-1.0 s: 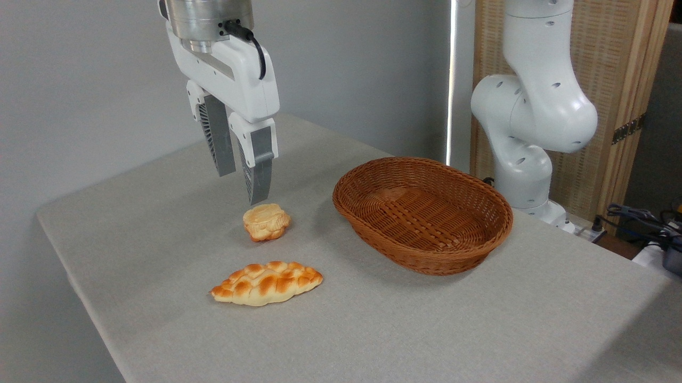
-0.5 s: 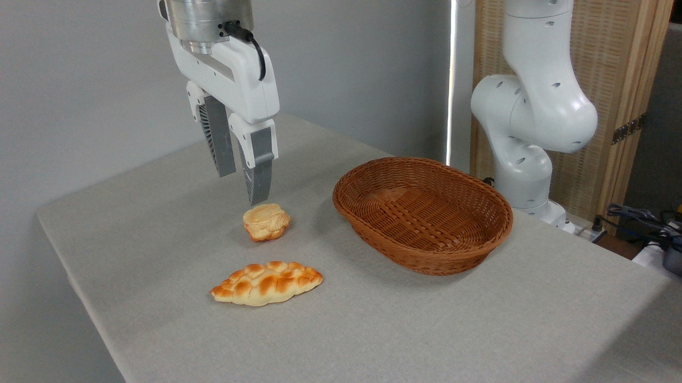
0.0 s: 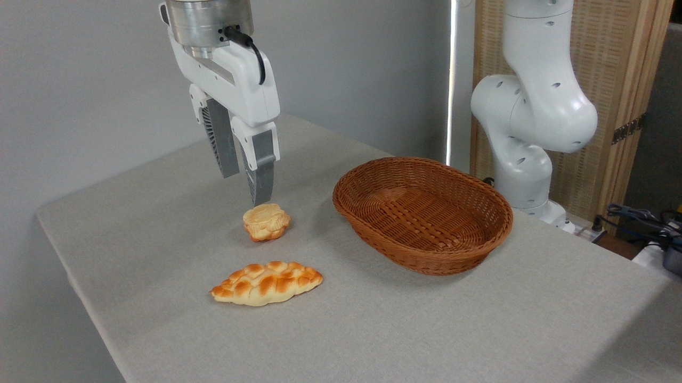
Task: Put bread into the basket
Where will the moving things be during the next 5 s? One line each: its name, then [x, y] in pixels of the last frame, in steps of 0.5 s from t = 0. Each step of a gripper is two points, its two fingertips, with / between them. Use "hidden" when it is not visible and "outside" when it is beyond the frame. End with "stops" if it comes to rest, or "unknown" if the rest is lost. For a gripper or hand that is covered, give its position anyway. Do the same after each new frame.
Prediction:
round bread roll: [266, 222] [266, 222] [266, 222] [266, 222] [266, 222] [266, 224] [284, 206] [328, 159] [372, 156] [390, 177] [395, 191]
robot gripper: [261, 202]/[230, 174] [274, 213]/[244, 185] [267, 206]/[259, 183] [269, 230]/[263, 207] [269, 230]/[263, 207] [270, 234]/[264, 213] [287, 212]/[282, 198] [329, 161]/[327, 152] [372, 161]/[373, 149] [375, 167]/[371, 145] [328, 152]/[321, 130]

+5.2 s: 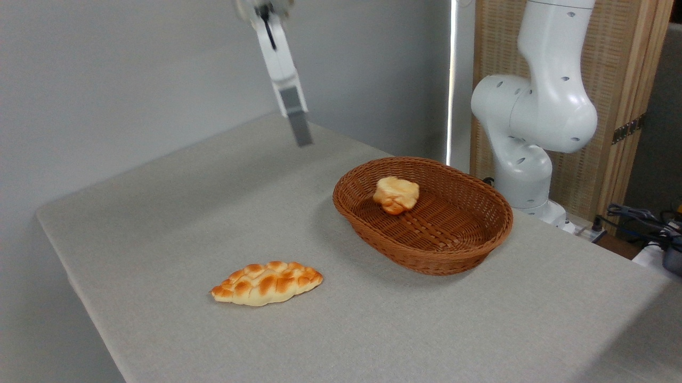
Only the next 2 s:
robot gripper: [305, 145]/[297, 123] [276, 178]/[251, 146] [279, 189]/[245, 163] [291, 193]/[255, 168] [298, 195]/[261, 171]

